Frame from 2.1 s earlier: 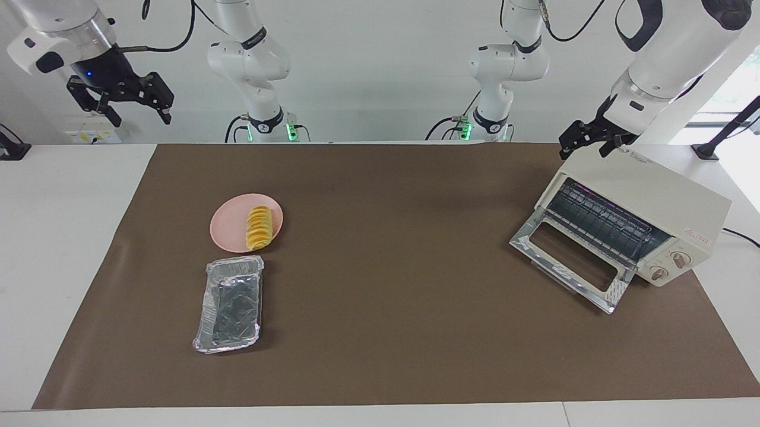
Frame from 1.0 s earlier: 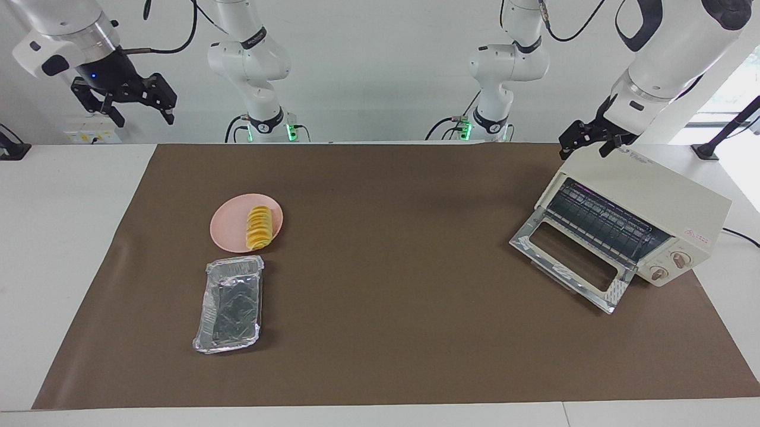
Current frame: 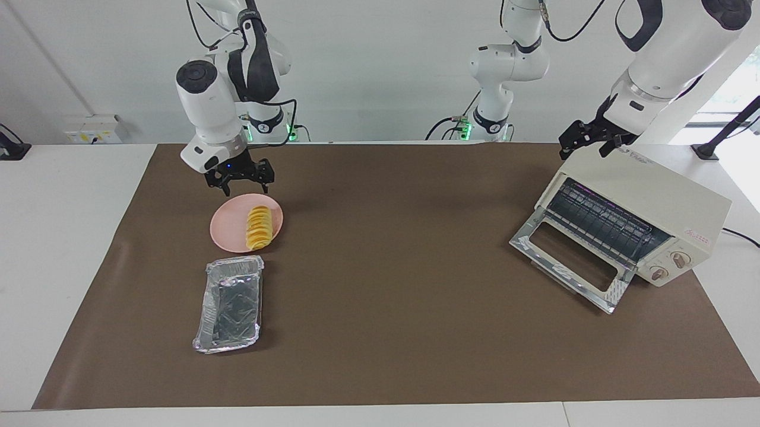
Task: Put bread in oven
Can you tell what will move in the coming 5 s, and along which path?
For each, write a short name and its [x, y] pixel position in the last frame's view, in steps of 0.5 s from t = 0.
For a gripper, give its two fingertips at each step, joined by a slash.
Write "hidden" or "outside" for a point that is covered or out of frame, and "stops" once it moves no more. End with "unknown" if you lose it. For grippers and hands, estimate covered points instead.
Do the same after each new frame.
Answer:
ridged golden bread loaf: [259, 228] [259, 228] [259, 228] [259, 228] [259, 228] [257, 226] [243, 220] [217, 214] [190, 209] [192, 233] [219, 272]
robot's right gripper: [229, 194]/[264, 191] [237, 212]/[270, 207] [239, 227]/[272, 220] [241, 236]/[273, 230] [246, 241]/[272, 236] [256, 240]/[263, 239] [245, 227]/[250, 226] [200, 215]/[204, 213] [181, 219]/[186, 217] [183, 244]/[189, 243] [213, 289]/[217, 288]

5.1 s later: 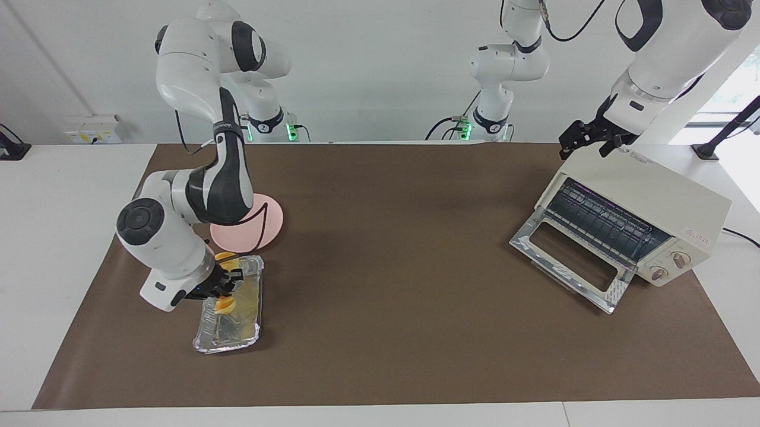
ridged golden bread loaf: [227, 283] [231, 293] [234, 303] [241, 305] [243, 306] [243, 306] [243, 306] [238, 305] [239, 306] [266, 298] [348, 275]
aluminium foil tray: [230, 305] [230, 305] [230, 305] [230, 305] [232, 305] [232, 305] [232, 305] [229, 306] [232, 306] [259, 296] [344, 272]
robot's right gripper: [222, 297]/[227, 296] [221, 314]/[226, 313] [230, 321]/[235, 320] [221, 319]/[246, 313] [203, 309]/[242, 302] [177, 308]/[217, 300] [184, 307]/[221, 299] [191, 306]/[211, 301] [202, 305]/[202, 304] [225, 290]/[226, 290] [315, 260]/[316, 260]

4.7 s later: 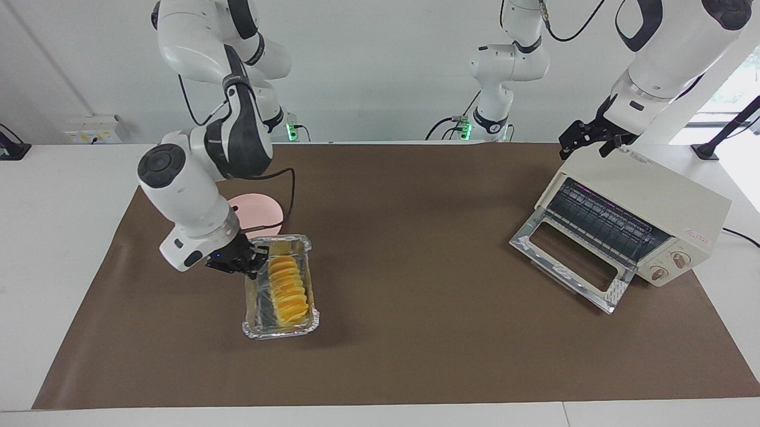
ridged golden bread loaf: [287, 289] [381, 269] [424, 263] [428, 261] [428, 259] [429, 259] [429, 259] [429, 259] [427, 259] [468, 255] [522, 249]
aluminium foil tray: [280, 287] [378, 266] [423, 260] [427, 258] [427, 256] [426, 255] [426, 255] [426, 255] [424, 255] [466, 251] [522, 247]
robot's left gripper: [566, 156]/[603, 153] [566, 156]/[603, 153] [566, 156]/[603, 153] [566, 156]/[603, 153] [555, 157]/[593, 155] [496, 176]/[536, 179] [390, 240]/[426, 242] [377, 252]/[409, 254] [388, 254]/[402, 254] [408, 252]/[408, 252] [500, 255]/[501, 255]
robot's right gripper: [254, 276]/[254, 276] [358, 250]/[359, 250] [394, 252]/[395, 252] [399, 251]/[400, 251] [393, 249]/[408, 248] [333, 242]/[368, 247] [228, 226]/[269, 225] [160, 169]/[204, 166] [151, 120]/[196, 117] [140, 122]/[184, 121] [139, 138]/[183, 137]

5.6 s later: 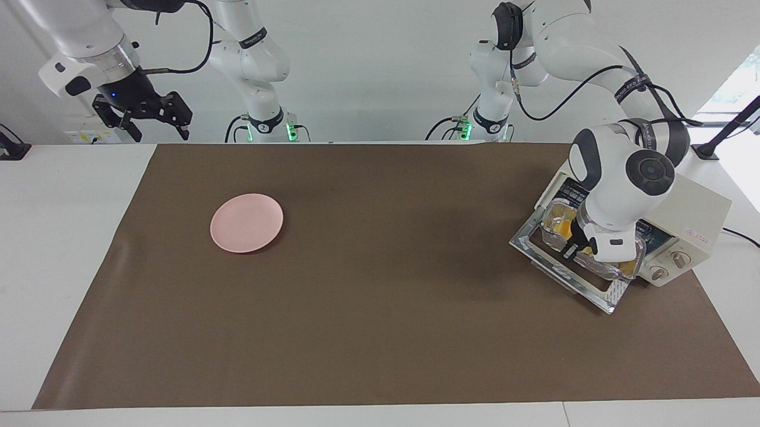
ridged golden bread loaf: [590, 241] [594, 230] [597, 223] stops
aluminium foil tray: [590, 241] [595, 230] [599, 223] stops
robot's left gripper: [570, 253]/[570, 252] [582, 242]/[582, 241] [582, 235]/[583, 235] [584, 229]/[584, 229] [580, 236]/[591, 225] [578, 247]/[603, 226] [565, 235]/[596, 216] [569, 193]/[606, 183] [575, 155]/[614, 153] [560, 147]/[599, 149] [554, 136]/[593, 139]
robot's right gripper: [140, 138]/[184, 137] [138, 128]/[183, 127] [137, 124]/[182, 123] [135, 118]/[181, 117] [135, 116]/[181, 115] stops

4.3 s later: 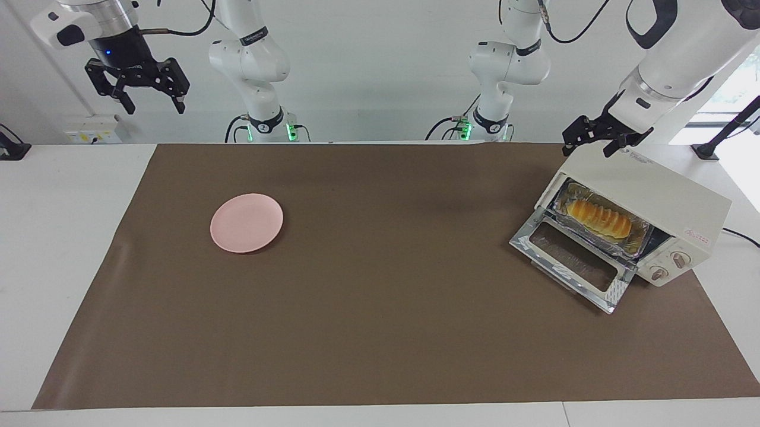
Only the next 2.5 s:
robot's left gripper: [569, 153]/[607, 153] [558, 135]/[596, 138] [547, 140]/[587, 143] [548, 143]/[587, 145] [550, 147]/[589, 148] [548, 151]/[588, 153]

